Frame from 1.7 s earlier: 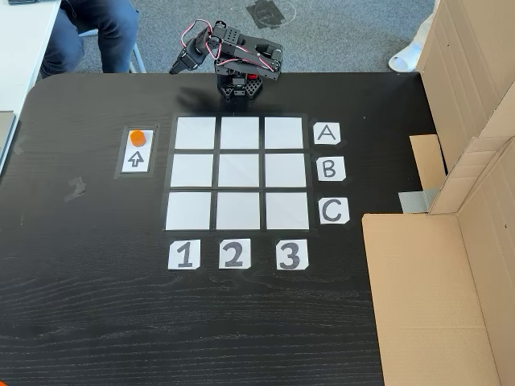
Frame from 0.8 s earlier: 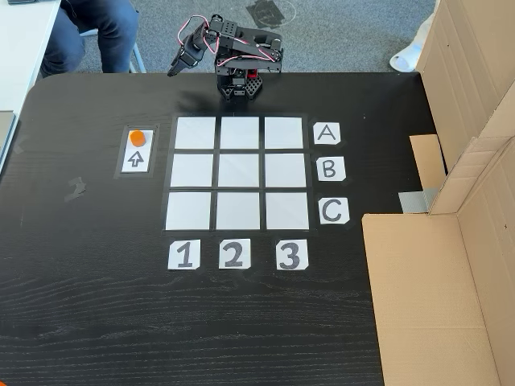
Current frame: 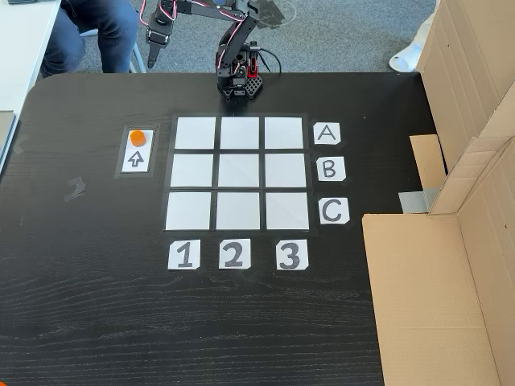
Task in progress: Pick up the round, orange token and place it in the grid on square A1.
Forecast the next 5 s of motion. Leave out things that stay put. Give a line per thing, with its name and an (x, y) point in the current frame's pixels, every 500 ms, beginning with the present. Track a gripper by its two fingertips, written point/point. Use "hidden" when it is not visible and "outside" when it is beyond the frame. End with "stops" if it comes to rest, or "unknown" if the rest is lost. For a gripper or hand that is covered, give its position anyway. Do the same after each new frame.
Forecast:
round orange token: (138, 138) (138, 138) (138, 138) (138, 138) (138, 138) (138, 138) (138, 138) (136, 136) (133, 133) (131, 127) (140, 106)
gripper: (152, 61)/(154, 49) (138, 76)/(139, 63) (132, 102)/(129, 87) (135, 124)/(130, 109) (138, 132)/(131, 116) (138, 136)/(132, 120) (138, 139)/(132, 123) (138, 139)/(134, 130) (137, 140)/(134, 131) (130, 133)/(127, 124) (145, 106)/(142, 98)

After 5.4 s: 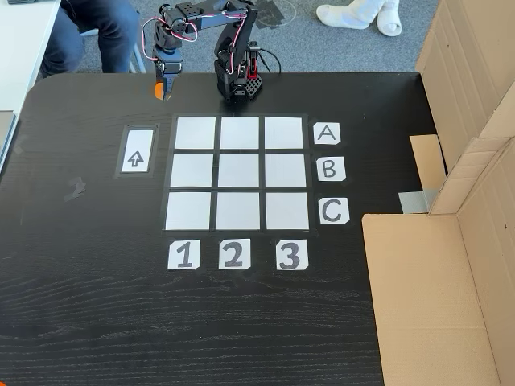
round orange token: (163, 91) (173, 102) (184, 113) (191, 120) (192, 123) (193, 127) stops
gripper: (166, 96)/(162, 88) (189, 105)/(183, 98) (193, 117)/(187, 110) (194, 126)/(187, 119) (196, 131)/(189, 124) (197, 131)/(190, 125) (196, 132)/(183, 119) (189, 131)/(175, 116) (172, 122)/(161, 106) (153, 91)/(143, 75) (151, 45)/(151, 30)

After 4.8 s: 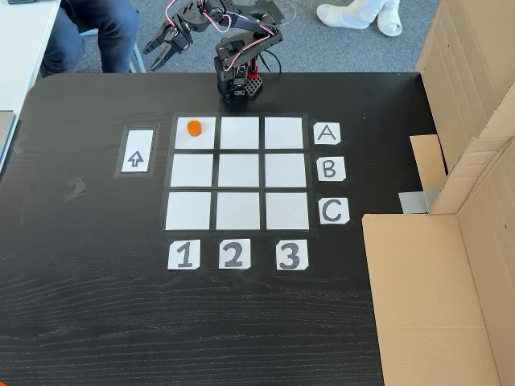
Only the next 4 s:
gripper: (147, 60)/(143, 44) (157, 40)/(162, 25) (164, 55)/(171, 42) (171, 72)/(175, 65) (171, 73)/(173, 71) stops

